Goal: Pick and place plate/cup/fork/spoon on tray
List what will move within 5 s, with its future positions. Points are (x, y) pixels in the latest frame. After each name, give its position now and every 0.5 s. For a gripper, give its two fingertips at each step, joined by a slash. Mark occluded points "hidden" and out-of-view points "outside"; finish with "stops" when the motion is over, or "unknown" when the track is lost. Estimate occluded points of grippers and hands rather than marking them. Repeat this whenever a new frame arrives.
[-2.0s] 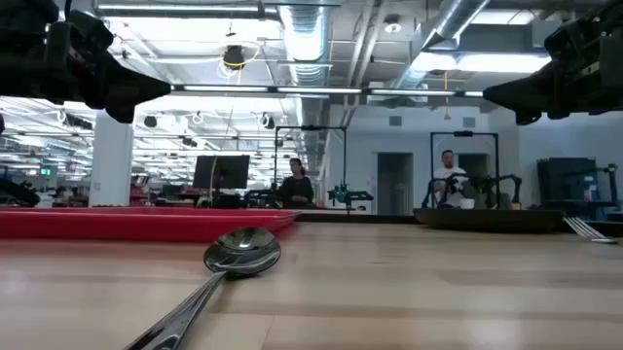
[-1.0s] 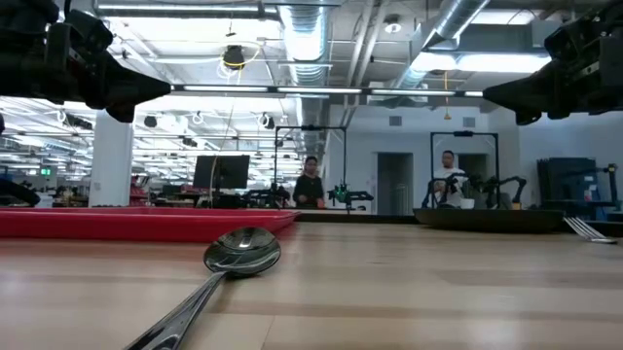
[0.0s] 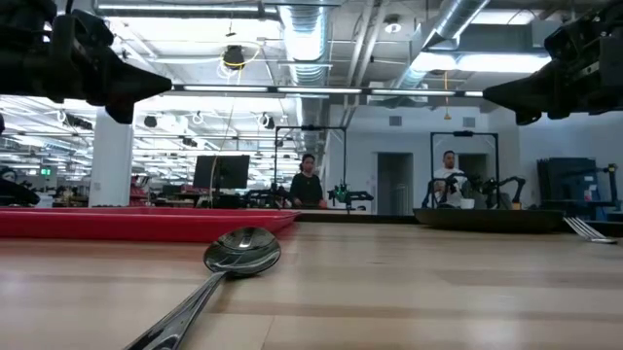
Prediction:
red plastic tray: (136, 223) (136, 223) (136, 223) (136, 223) (136, 223) (136, 223) (136, 223) (136, 223) (136, 223) (136, 223) (141, 204)
robot's left gripper: (170, 89)/(170, 89) (175, 93)/(175, 93) (188, 120)/(188, 120) (162, 151)/(162, 151) (131, 175)/(136, 175) (119, 193)/(128, 195) (161, 189)/(164, 189) (170, 180)/(167, 179) (142, 170)/(114, 167) (128, 230)/(97, 239) (131, 220)/(127, 221)

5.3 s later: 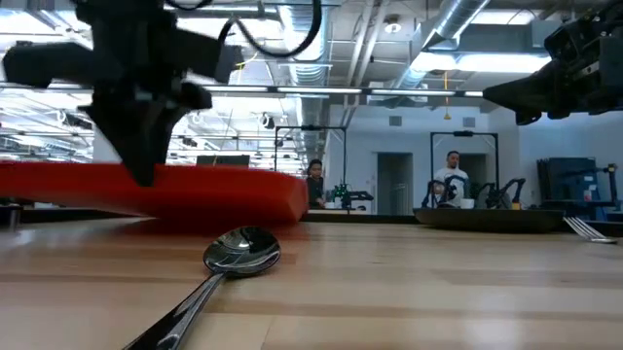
red plastic tray: (144, 193) (182, 186) (219, 180) (248, 181) (242, 208) (247, 218) (259, 219) (260, 219) (262, 227) stops
robot's left gripper: (156, 181)/(152, 182) (155, 119)/(151, 119) (120, 124)/(116, 125) (92, 159)/(88, 160) (71, 191)/(67, 192) (94, 202)/(90, 203) (100, 203)/(95, 204) (102, 203)/(95, 204) (125, 189)/(105, 195) (147, 174)/(147, 174) (182, 177)/(182, 177)

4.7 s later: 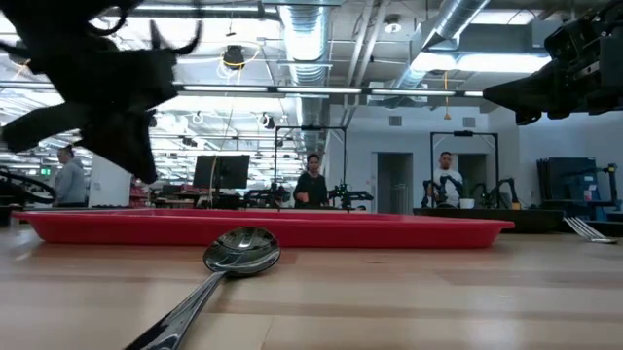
red plastic tray: (263, 228) (263, 228) (263, 228) (279, 228) (285, 228) stops
robot's left gripper: (155, 180)/(155, 180) (202, 172)/(202, 172) (202, 207)/(202, 207) (209, 230)/(209, 230) (212, 233)/(212, 233) (223, 200)/(223, 200) (187, 198)/(187, 198) (181, 204)/(181, 204) (183, 202)/(183, 202) (190, 197)/(190, 197) (192, 180)/(192, 180)
robot's right gripper: (485, 95)/(483, 96) (485, 95)/(483, 96) (485, 93)/(483, 95) (485, 92)/(483, 94) (485, 90)/(483, 91) (485, 100)/(484, 100) (495, 164)/(495, 164) (488, 209)/(488, 209) (490, 238)/(490, 238) (484, 224)/(483, 224) (474, 181)/(472, 182)

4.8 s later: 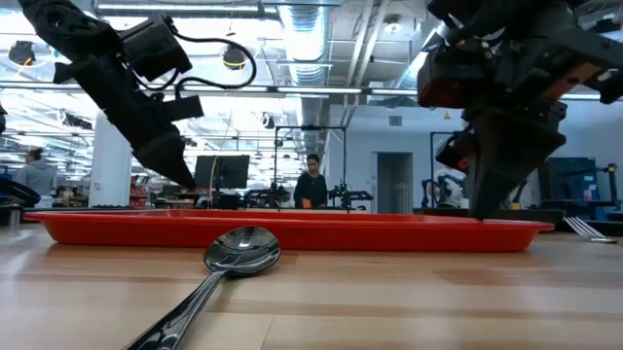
robot's left gripper: (194, 188)/(194, 188) (168, 186)/(168, 186) (168, 186)/(168, 186) (168, 186)/(168, 186) (175, 191)/(175, 191) (137, 205)/(137, 205) (141, 218)/(141, 218) (144, 219)/(144, 219) (145, 219)/(145, 219) (148, 191)/(148, 191) (182, 138)/(182, 138)
robot's right gripper: (476, 213)/(475, 214) (496, 175)/(495, 175) (511, 237)/(510, 237) (521, 241)/(520, 242) (465, 201)/(465, 201) (511, 196)/(511, 196) (517, 235)/(517, 235) (516, 233)/(516, 233) (520, 233)/(520, 233) (522, 200)/(522, 200) (471, 176)/(471, 176)

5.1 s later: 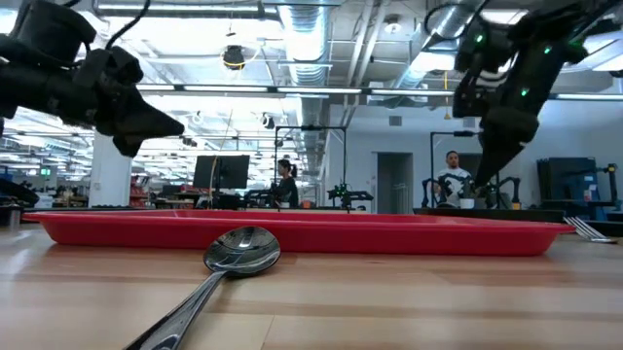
black round plate: (489, 220) (489, 220) (489, 204) (450, 162) (387, 133) (357, 145) (349, 170) (345, 174) (343, 176) (353, 185) (355, 187)
robot's right gripper: (475, 185)/(475, 185) (490, 221)/(490, 215) (488, 216)/(488, 215) (439, 142)/(439, 142) (386, 107)/(386, 107) (373, 137)/(373, 137) (367, 160)/(367, 160) (371, 163)/(370, 162) (365, 166)/(364, 165) (381, 184)/(380, 184) (385, 187)/(384, 187)

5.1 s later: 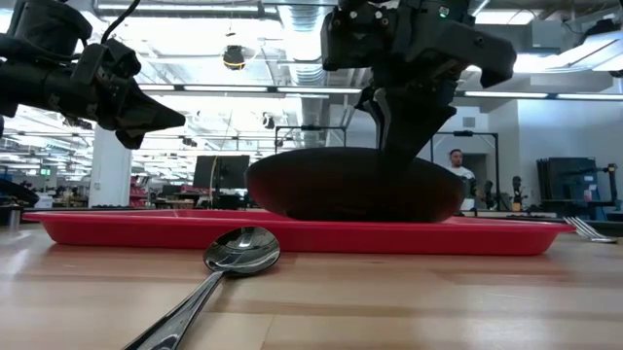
black round plate: (355, 187) (333, 184) (311, 181) (309, 183) (310, 185) (311, 194) (313, 203) (313, 209) stops
robot's right gripper: (386, 188)/(385, 188) (363, 180)/(362, 180) (342, 178)/(340, 178) (341, 179)/(339, 180) (346, 182)/(344, 183) (352, 188)/(346, 190) (348, 188)/(344, 190) (326, 205)/(326, 205) (305, 157)/(305, 157) (414, 91)/(413, 91) (580, 17)/(577, 20)

